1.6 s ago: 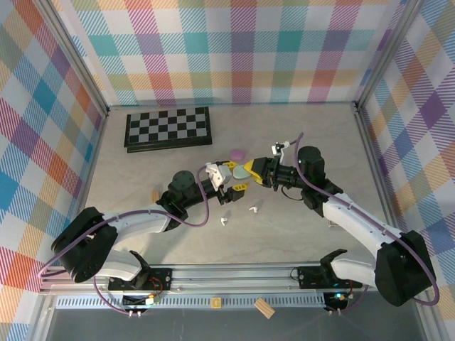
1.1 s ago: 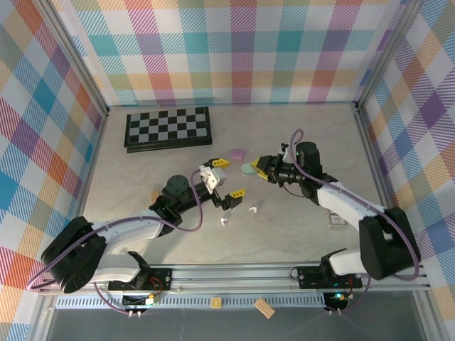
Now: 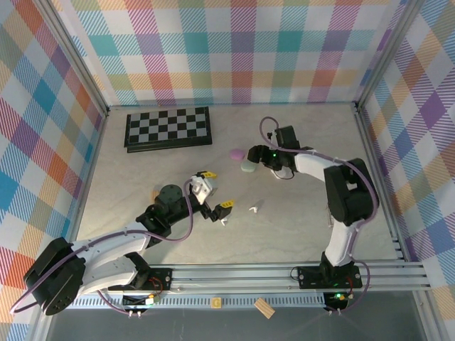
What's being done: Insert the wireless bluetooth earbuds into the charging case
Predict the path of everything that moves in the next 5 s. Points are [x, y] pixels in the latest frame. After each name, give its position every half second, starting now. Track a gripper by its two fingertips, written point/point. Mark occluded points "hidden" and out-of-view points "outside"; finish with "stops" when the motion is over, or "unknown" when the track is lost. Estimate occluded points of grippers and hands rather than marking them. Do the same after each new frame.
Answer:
white charging case: [279, 173] [279, 173] [279, 173] [279, 173] [263, 167] [251, 165] [247, 167] [243, 170] [241, 171] [243, 170] [245, 169]
robot's left gripper: [217, 177]/[232, 199] [220, 179]/[235, 200] [221, 179]/[235, 201] [221, 178]/[236, 200] [207, 158]/[226, 162] [218, 168]/[231, 167] [232, 177]/[242, 176] [240, 176]/[242, 175] [234, 176]/[236, 178] [241, 171]/[242, 174] [238, 171]/[242, 185]
robot's right gripper: [250, 157]/[262, 162] [267, 171]/[286, 166] [272, 176]/[287, 170] [275, 176]/[284, 172] [264, 164]/[273, 158] [250, 174]/[256, 165] [243, 181]/[248, 171] [242, 183]/[247, 172] [256, 173]/[263, 160] [250, 175]/[250, 167] [249, 173]/[249, 170]

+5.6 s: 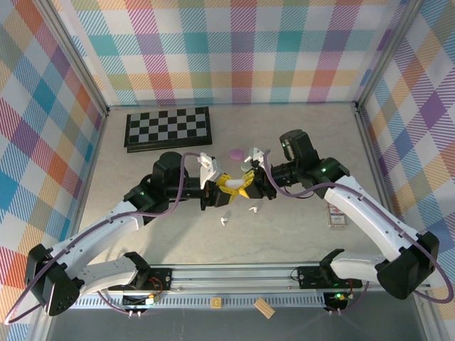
white charging case: [235, 184] [236, 183] [235, 184] [234, 184] [230, 189] [227, 191] [221, 191] [192, 180] stops
robot's left gripper: [236, 185]/[238, 194] [234, 185]/[236, 192] [234, 188]/[235, 192] [232, 184]/[234, 189] [229, 193]/[230, 199] [224, 195]/[226, 200] [221, 195]/[223, 199] [192, 182]/[195, 186] stops
robot's right gripper: [239, 190]/[239, 186] [239, 189]/[240, 185] [238, 190]/[239, 186] [238, 185]/[240, 174] [241, 172]/[248, 159] [261, 186]/[273, 189] [242, 214]/[252, 218] [217, 205]/[226, 205] [213, 216]/[222, 215] [215, 220]/[223, 218] [218, 225]/[225, 222]

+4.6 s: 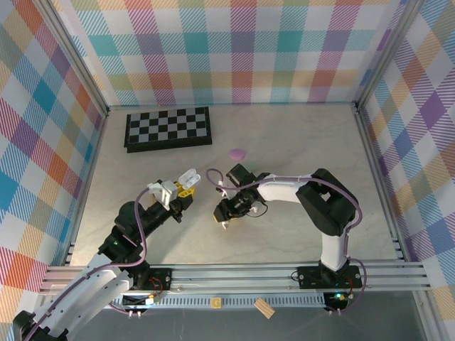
white charging case: [189, 179] [190, 179] [191, 179] [191, 179] [191, 179] [197, 177] [212, 180] [220, 181] [221, 181] stops
white earbud: [225, 224] [225, 228] [225, 232] [225, 233] [226, 229] [231, 209] [232, 184] [225, 179] hidden hidden [220, 184]
robot's left gripper: [190, 184]/[193, 187] [190, 184]/[194, 187] [191, 184]/[195, 187] [191, 184]/[195, 187] [191, 184]/[195, 187] [196, 181]/[199, 183] [211, 186]/[213, 189] [220, 187]/[222, 190] stops
robot's right gripper: [216, 221]/[223, 219] [219, 226]/[226, 223] [222, 231]/[227, 228] [224, 235]/[229, 230] [227, 231]/[229, 229] [234, 208]/[237, 204] [238, 181]/[241, 177] [229, 176]/[232, 171] [223, 181]/[225, 176] [221, 185]/[223, 179] [223, 186]/[228, 174]

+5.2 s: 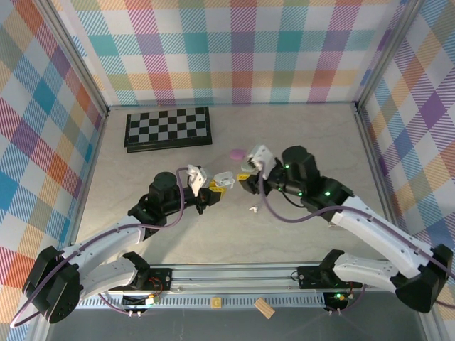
white earbud: [254, 209] [254, 209] [254, 209] [255, 210] hidden [262, 205] [262, 205] [262, 207] stops
robot's right gripper: [238, 176]/[247, 163] [258, 184]/[269, 185] [249, 204]/[258, 208] [246, 208]/[255, 210] [254, 211]/[264, 213] [257, 201]/[270, 202] [249, 197]/[261, 196] [255, 206]/[266, 205] [256, 206]/[263, 206] [257, 208]/[263, 208] [260, 210]/[264, 209]

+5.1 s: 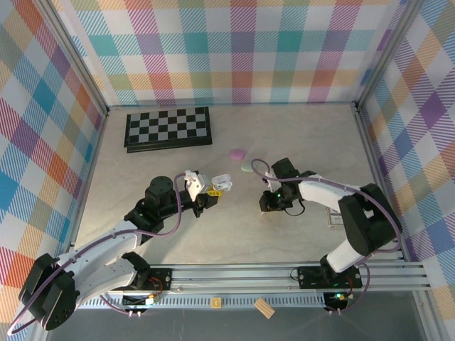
white earbud: [262, 211] hidden hidden [233, 186] stops
robot's right gripper: [262, 208]/[266, 208] [261, 185]/[264, 183] [242, 181]/[245, 176] [235, 183]/[238, 178] [234, 186]/[238, 180] [236, 189]/[242, 178] [239, 176]/[247, 169] [232, 181]/[238, 176] [232, 181]/[236, 178] [233, 182]/[236, 179] [231, 186]/[233, 182]

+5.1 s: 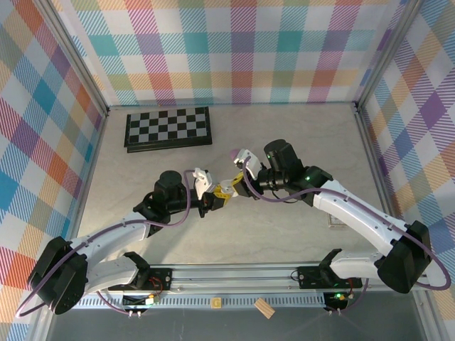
robot's right gripper: [232, 186]/[234, 182] [232, 188]/[234, 185] [236, 187]/[237, 184] [237, 188]/[237, 185] [236, 188]/[237, 185] [234, 192]/[236, 185] [234, 196]/[236, 182] [229, 180]/[239, 164] [229, 183]/[239, 167] [236, 192]/[244, 173] [232, 181]/[242, 165]

